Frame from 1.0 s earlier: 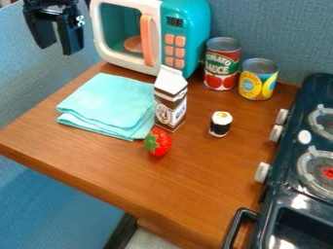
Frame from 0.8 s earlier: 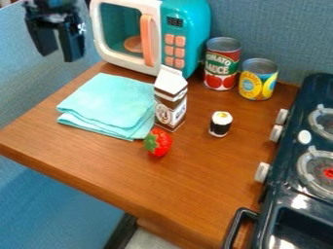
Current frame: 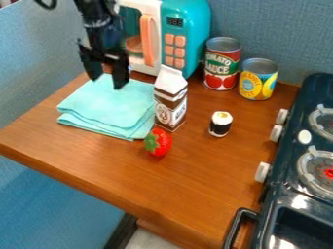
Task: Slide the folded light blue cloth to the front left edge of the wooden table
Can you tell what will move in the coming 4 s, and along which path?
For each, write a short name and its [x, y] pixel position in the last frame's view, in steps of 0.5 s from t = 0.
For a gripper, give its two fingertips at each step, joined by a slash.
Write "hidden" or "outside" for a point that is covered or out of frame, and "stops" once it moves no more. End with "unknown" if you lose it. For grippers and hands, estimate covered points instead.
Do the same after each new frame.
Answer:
folded light blue cloth: [111, 107] [111, 107] [111, 107] [107, 109] [81, 126] [59, 136] [56, 137] stops
black robot gripper: [96, 78]/[120, 87] [105, 84]/[128, 90] [104, 90]/[127, 96] [96, 101]/[121, 107] [67, 117]/[93, 125] [42, 126]/[70, 135] [50, 108]/[79, 115] [55, 92]/[84, 97] [44, 75]/[72, 84]

